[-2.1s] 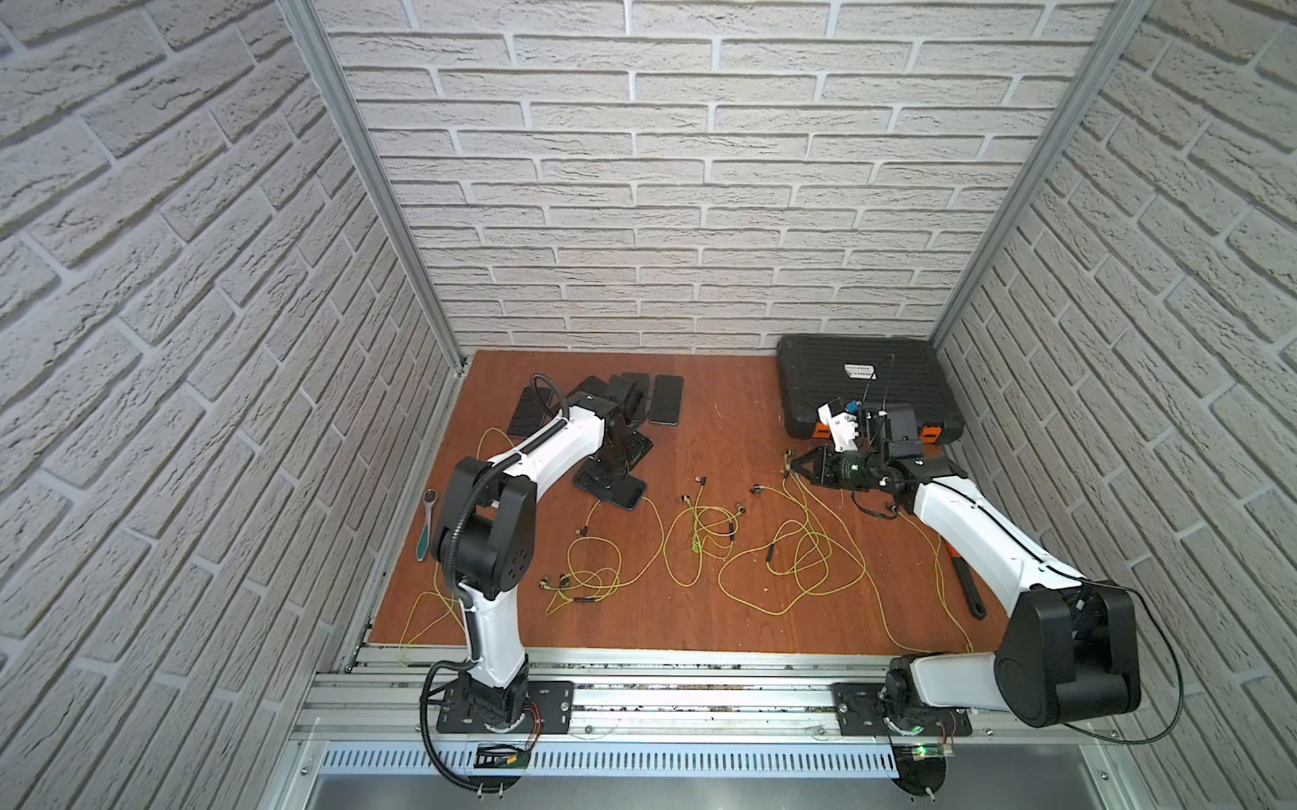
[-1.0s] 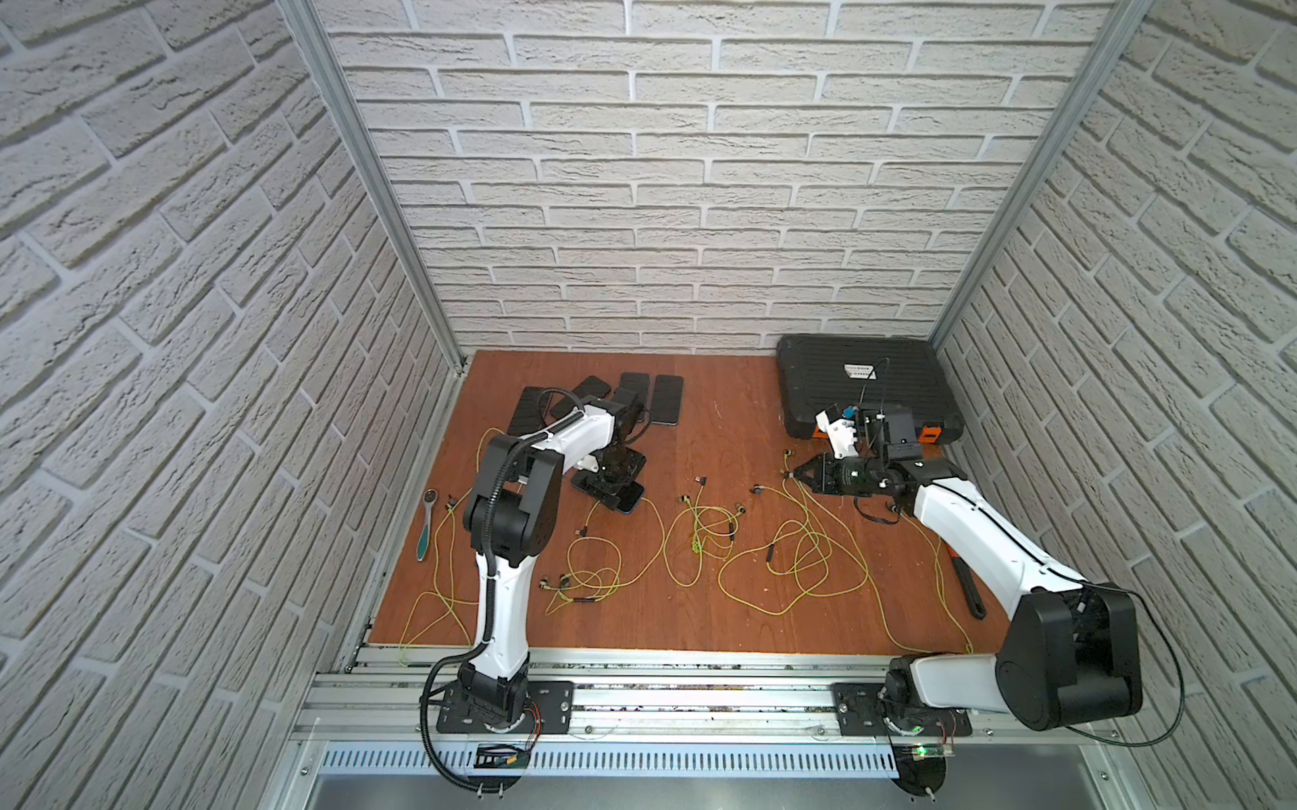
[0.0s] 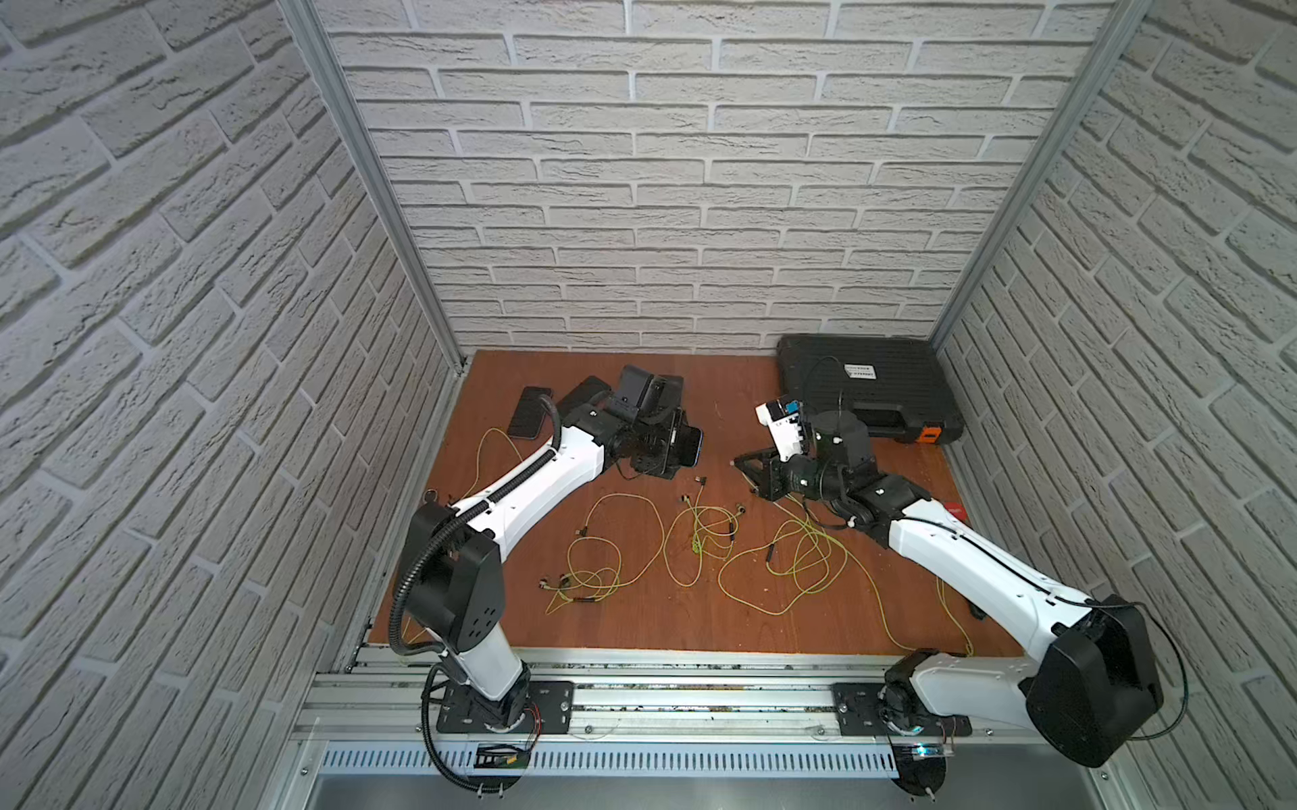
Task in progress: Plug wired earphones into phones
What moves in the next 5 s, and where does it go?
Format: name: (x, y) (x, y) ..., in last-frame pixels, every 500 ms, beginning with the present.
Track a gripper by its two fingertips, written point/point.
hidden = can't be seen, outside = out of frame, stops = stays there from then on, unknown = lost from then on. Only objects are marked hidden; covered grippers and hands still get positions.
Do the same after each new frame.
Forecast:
robot's right gripper: (736, 462)/(739, 461) (725, 446)/(727, 445) (716, 442)/(718, 442) (714, 442)/(717, 441) (716, 441)/(719, 440) (714, 442)/(717, 442) (710, 440)/(713, 439) (703, 439)/(705, 438) (700, 434)/(703, 433) (715, 445)/(732, 444) (723, 436)/(735, 437)

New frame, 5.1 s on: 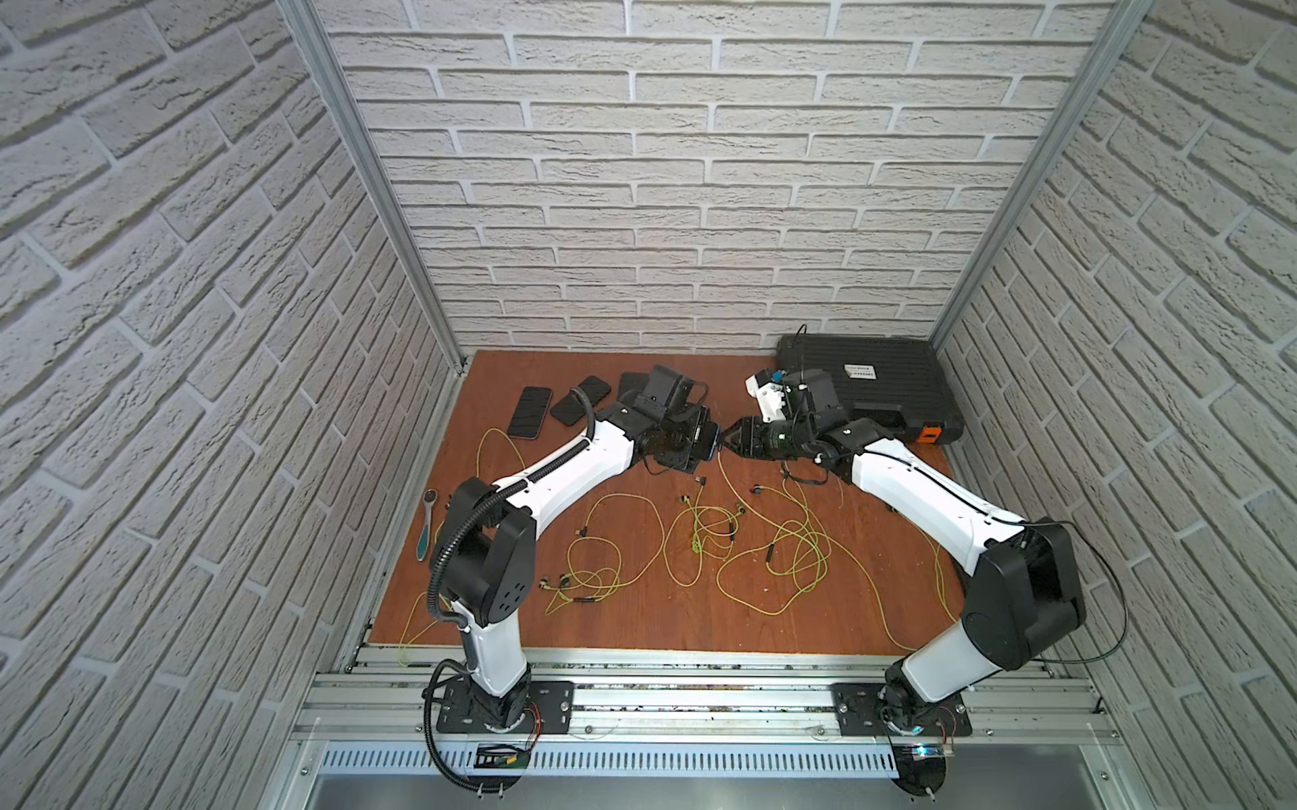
black smartphone: (691, 435) (695, 441) (697, 437) (803, 461) (894, 480) (870, 481) (859, 486) stops
yellow wired earphones: (788, 535) (788, 535) (788, 535) (812, 549) (830, 563) (822, 566) stops
robot's left gripper: (699, 458)/(708, 422) (701, 466)/(713, 431) (702, 459)/(715, 425) (692, 445)/(707, 407) (689, 441)/(703, 405) (688, 447)/(702, 411) (680, 450)/(695, 417) (669, 448)/(690, 421) (665, 442)/(686, 417) (712, 445)/(726, 431) (732, 451)/(743, 440)
robot's right gripper: (719, 438)/(731, 440) (714, 440)/(723, 442) (719, 436)/(722, 437) (835, 450)/(838, 452) (913, 490)/(915, 493) (889, 486)/(895, 495) (848, 459)/(862, 465) (782, 489)/(793, 489) (785, 484)/(786, 484) (774, 466)/(776, 466) (748, 476)/(749, 476)

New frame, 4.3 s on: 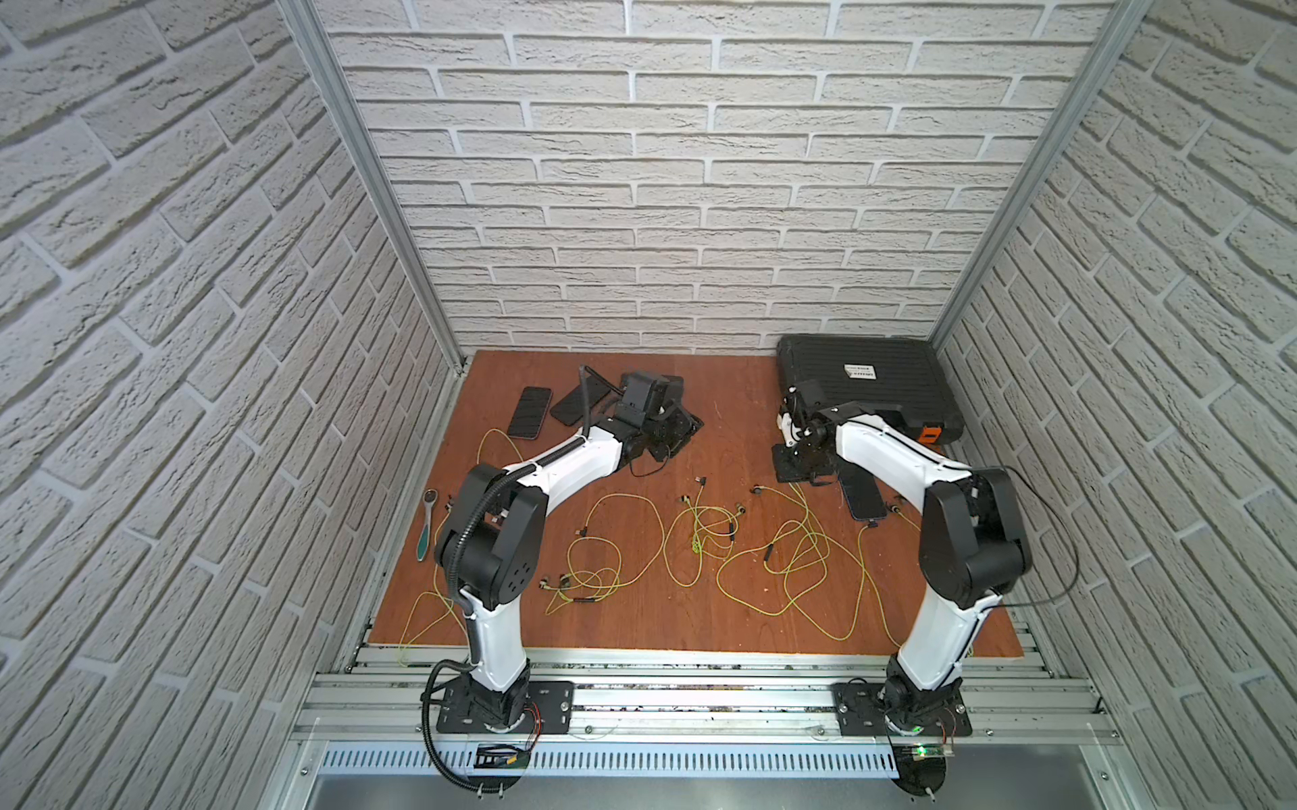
robot's left gripper: (691, 437)/(703, 423) (729, 451)/(742, 438) (739, 455)/(749, 445) (742, 455)/(744, 453) (743, 456)/(744, 455) (740, 448)/(741, 447) (751, 425)/(752, 425) (752, 423)/(753, 422) (751, 421)/(752, 420) (718, 418)/(731, 404) (658, 383)/(686, 376)
robot's right gripper: (787, 476)/(788, 476) (751, 482)/(753, 482) (747, 472)/(748, 472) (748, 470)/(749, 470) (749, 469)/(750, 469) (776, 454)/(786, 458) (760, 432)/(763, 438) (754, 424)/(755, 429) (752, 421)/(753, 423) (754, 424)/(755, 426) (782, 440)/(784, 441)

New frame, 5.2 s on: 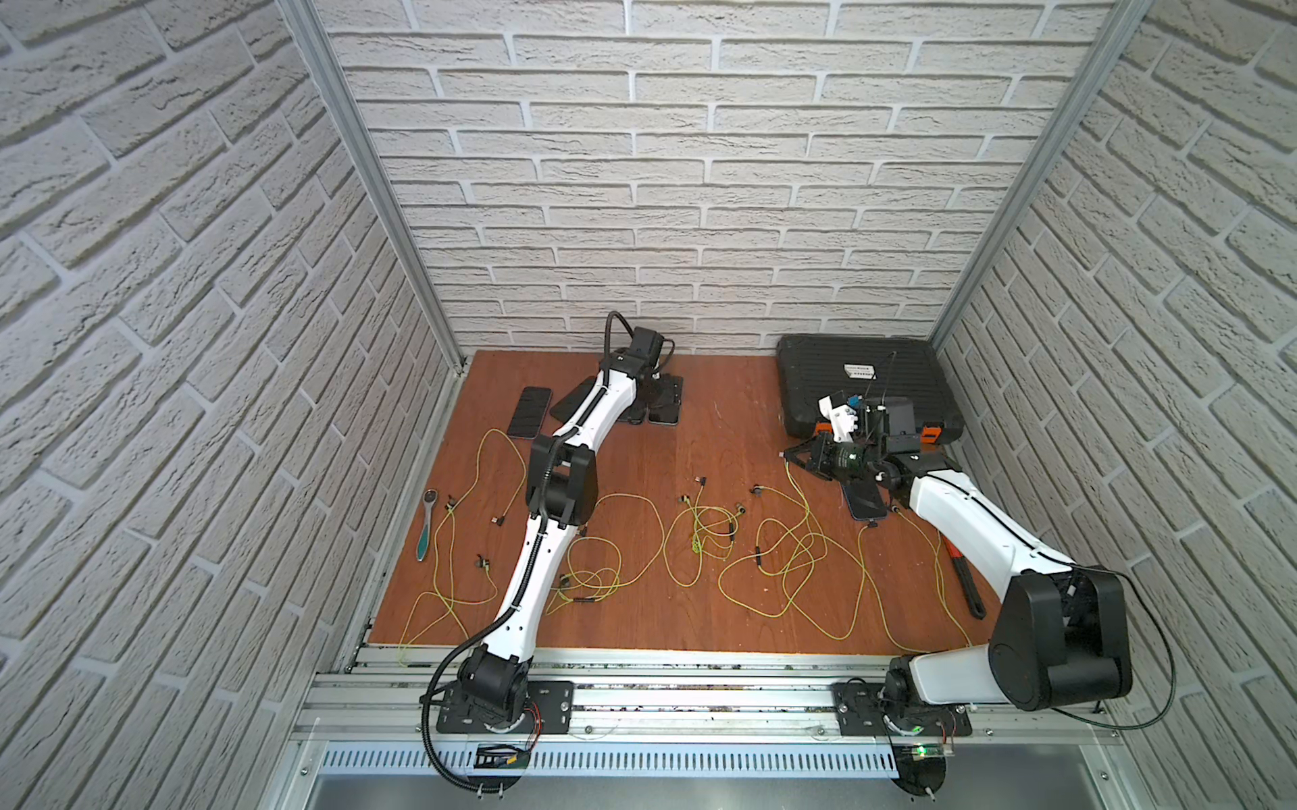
black smartphone: (665, 399) (665, 399) (665, 399) (665, 399) (663, 406) (660, 424) (655, 435) (654, 441) (658, 442) (663, 435) (667, 432)
robot's left gripper: (650, 402)/(680, 398) (645, 410)/(677, 409) (656, 418)/(690, 424) (653, 413)/(687, 416) (652, 414)/(681, 416) (640, 445)/(676, 453) (639, 436)/(672, 444) (639, 450)/(675, 461) (640, 449)/(671, 457) (647, 458)/(679, 460) (652, 430)/(682, 408)
robot's right gripper: (785, 454)/(787, 455) (787, 459)/(790, 460) (788, 464)/(790, 465) (787, 466)/(789, 467) (788, 468)/(790, 469) (790, 474)/(792, 475) (795, 474)/(797, 474) (798, 477)/(800, 478) (798, 477)/(801, 478) (793, 489)/(796, 490) (759, 476)/(761, 475)

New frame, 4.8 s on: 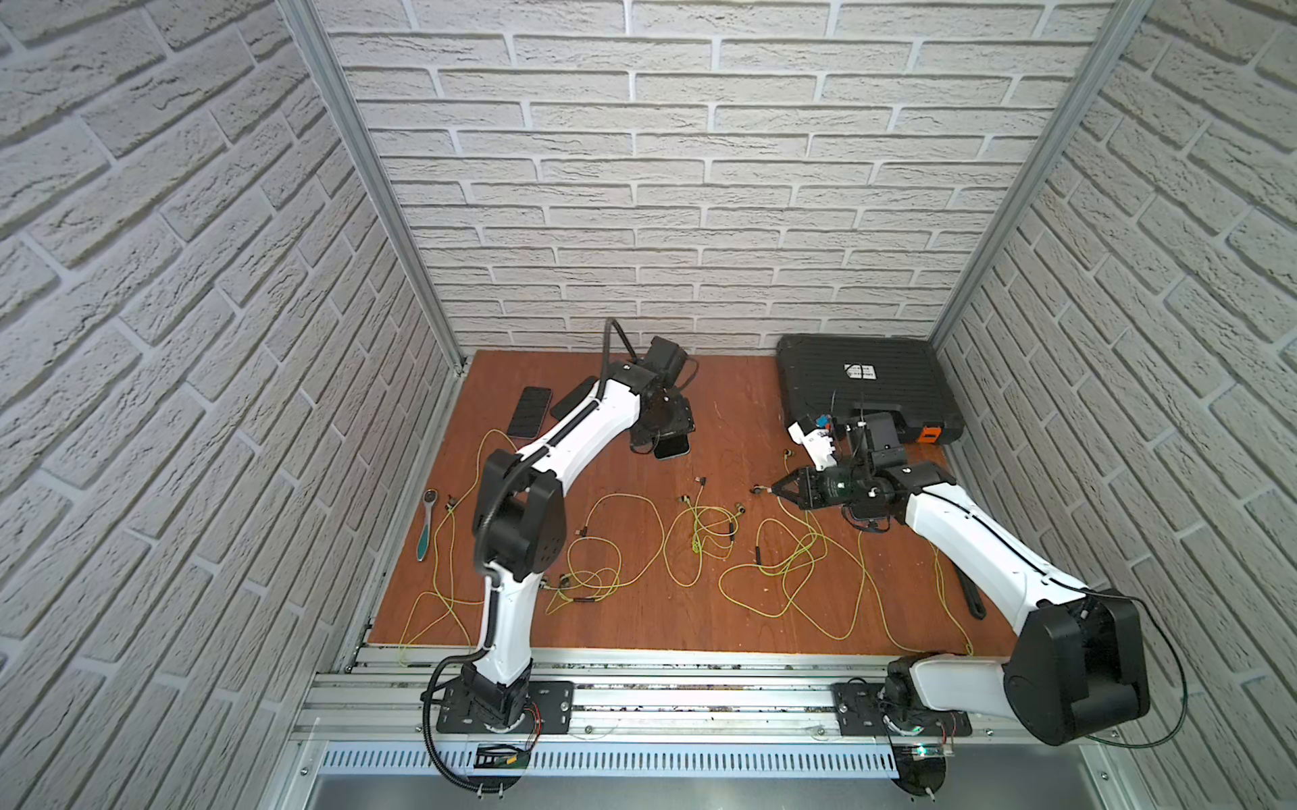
robot's left gripper: (652, 437)/(685, 427) (660, 460)/(674, 427) (673, 456)/(674, 418) stops
robot's right gripper: (774, 490)/(776, 489) (738, 463)/(740, 462) (709, 451)/(711, 450) (705, 442)/(707, 442) (704, 442)/(706, 441) (701, 445)/(704, 444) (708, 436)/(711, 435) (704, 441)/(706, 440) (702, 439)/(704, 438) (695, 435)/(698, 435) (703, 441)/(728, 435)

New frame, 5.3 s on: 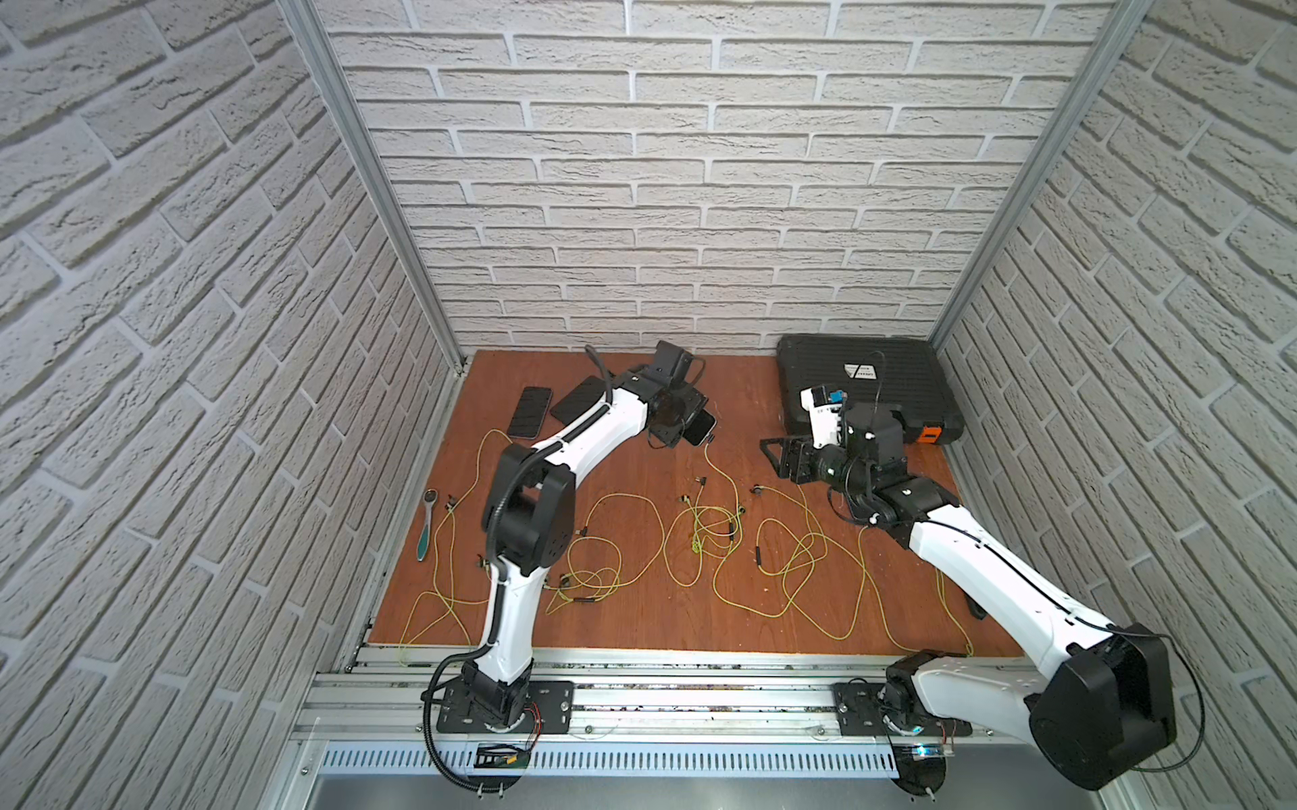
black smartphone: (689, 419) (710, 433) (731, 447) (733, 445) (732, 441) (732, 441) (732, 441) hidden hidden hidden (732, 441)
robot's left gripper: (682, 434)/(701, 406) (723, 443)/(752, 428) (720, 456)/(753, 441) (712, 452)/(749, 435) (605, 442)/(638, 416) (595, 467)/(627, 441) (630, 468)/(649, 447) (667, 459)/(678, 447) (677, 458)/(683, 451) stops
robot's right gripper: (761, 443)/(788, 440) (775, 478)/(803, 477) (776, 481)/(804, 480) (765, 489)/(788, 491) (690, 491)/(708, 492) (693, 492)/(703, 493) (698, 491)/(699, 491) (702, 473)/(703, 473) (690, 468)/(691, 468) stops

